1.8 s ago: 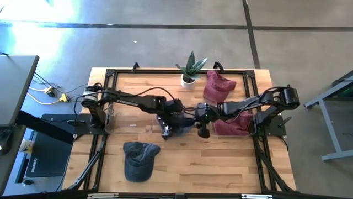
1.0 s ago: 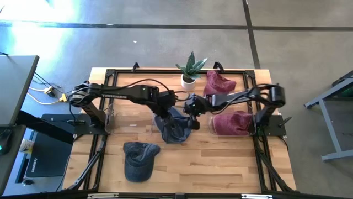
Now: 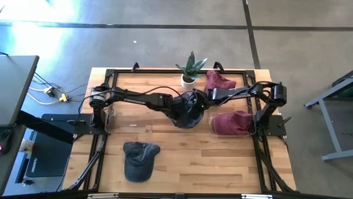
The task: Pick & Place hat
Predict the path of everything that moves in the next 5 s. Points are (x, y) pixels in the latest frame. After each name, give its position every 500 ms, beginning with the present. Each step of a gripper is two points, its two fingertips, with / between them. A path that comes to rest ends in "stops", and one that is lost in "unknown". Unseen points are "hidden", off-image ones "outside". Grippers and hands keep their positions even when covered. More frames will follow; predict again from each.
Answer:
blue baseball cap: (186, 111) (186, 110) (186, 110) (185, 107) (185, 105) (186, 107) (187, 109) (187, 110) (187, 108) (189, 103) (188, 101)
robot's left gripper: (177, 115)/(180, 118) (177, 114)/(180, 118) (176, 117)/(177, 119) (176, 115)/(178, 116) (176, 112)/(177, 114) (170, 116)/(171, 118) (176, 116)/(177, 118) (173, 118)/(174, 120) (169, 117)/(170, 119) (182, 119)/(182, 121) (189, 115)/(188, 125)
robot's right gripper: (195, 108)/(195, 108) (196, 108)/(196, 107) (195, 107)/(195, 107) (194, 105)/(194, 104) (193, 102)/(193, 102) (195, 107)/(195, 106) (195, 107)/(195, 107) (198, 108)/(198, 108) (197, 107)/(197, 107) (198, 99)/(198, 99) (197, 97)/(197, 97)

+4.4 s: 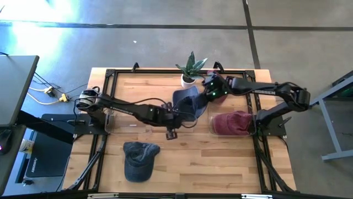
blue baseball cap: (189, 103) (188, 102) (187, 101) (187, 102) (180, 102) (161, 96) (141, 91) (134, 104) (131, 116) stops
robot's left gripper: (178, 119)/(178, 121) (190, 116)/(190, 125) (185, 109)/(186, 118) (188, 119)/(188, 120) (185, 117)/(185, 118) (178, 98)/(178, 98) (143, 86)/(143, 86) (135, 101)/(135, 101) (130, 109)/(130, 109) (120, 114)/(123, 115) (114, 120)/(119, 122)
robot's right gripper: (197, 100)/(198, 100) (197, 98)/(198, 98) (195, 97)/(195, 97) (195, 98)/(195, 98) (193, 98)/(195, 97) (203, 84)/(205, 81) (203, 82)/(205, 79) (197, 80)/(200, 78) (197, 77)/(199, 75) stops

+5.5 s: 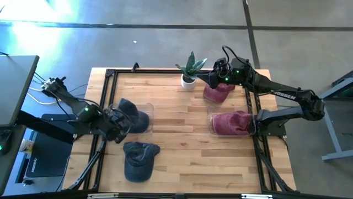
robot's left gripper: (122, 128)/(123, 128) (117, 129)/(117, 129) (122, 129)/(122, 129) (123, 130)/(123, 130) (122, 138)/(122, 138) (126, 128)/(126, 128) (125, 133)/(125, 133) (132, 108)/(132, 108) (127, 110)/(127, 110) (128, 115)/(128, 115) (134, 111)/(134, 111)
robot's right gripper: (197, 75)/(200, 73) (197, 76)/(200, 74) (197, 76)/(200, 74) (197, 76)/(200, 74) (197, 76)/(200, 74) (197, 76)/(200, 74) (197, 78)/(199, 76) (197, 78)/(200, 75) (196, 81)/(198, 79) (195, 84)/(197, 81) (195, 84)/(198, 81)

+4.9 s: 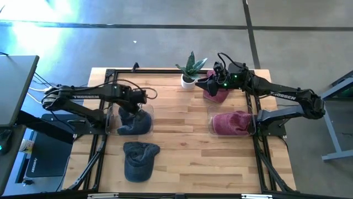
blue baseball cap: (140, 161) (140, 161) (140, 161) (140, 161) (140, 161) (140, 161) (140, 161) (140, 161) (146, 161) (150, 159) (150, 158)
robot's left gripper: (136, 111)/(136, 111) (133, 116)/(133, 116) (138, 116)/(138, 116) (140, 119)/(140, 119) (145, 115)/(145, 115) (138, 136)/(138, 136) (130, 166)/(131, 168) (136, 174)/(133, 187) (145, 176)/(141, 187) (150, 171)/(147, 182) (157, 170)/(155, 181)
robot's right gripper: (195, 84)/(198, 81) (195, 84)/(198, 82) (195, 84)/(198, 82) (195, 84)/(198, 82) (195, 84)/(198, 81) (195, 84)/(198, 81) (195, 86)/(197, 82) (194, 93)/(196, 90) (193, 96)/(195, 93) stops

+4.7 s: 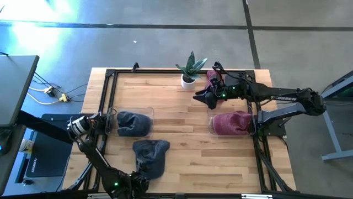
blue baseball cap: (151, 158) (150, 158) (151, 155) (149, 151) (149, 152) (150, 155) (150, 155) (150, 155) (150, 155) (150, 151) (155, 155)
robot's left gripper: (153, 168)/(151, 179) (158, 172)/(155, 183) (158, 167)/(155, 176) (152, 158)/(152, 168) (152, 159)/(152, 159) (151, 159)/(152, 160) (155, 169)/(152, 181) (159, 165)/(157, 178) (159, 166)/(156, 178) (154, 158)/(153, 167) (146, 163)/(147, 163)

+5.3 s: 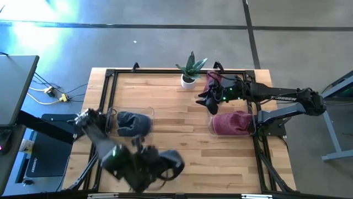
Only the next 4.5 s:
blue baseball cap: (165, 162) (180, 148) (186, 137) (183, 129) (183, 126) (183, 126) (183, 126) (183, 126) (183, 126) (179, 135)
robot's left gripper: (156, 155)/(156, 155) (178, 128)/(178, 128) (184, 120)/(184, 120) (180, 102)/(181, 107) (167, 100)/(168, 105) (157, 121)/(158, 126) (164, 128)/(164, 134) (162, 126)/(163, 132) (160, 126)/(161, 132) (159, 124)/(159, 130)
robot's right gripper: (196, 102)/(198, 96) (207, 114)/(206, 108) (217, 118)/(216, 112) (209, 118)/(209, 112) (195, 131)/(195, 125) (187, 144)/(186, 137) (179, 142)/(178, 142) (177, 142)/(177, 141) (180, 146)/(179, 140) (173, 146)/(173, 146)

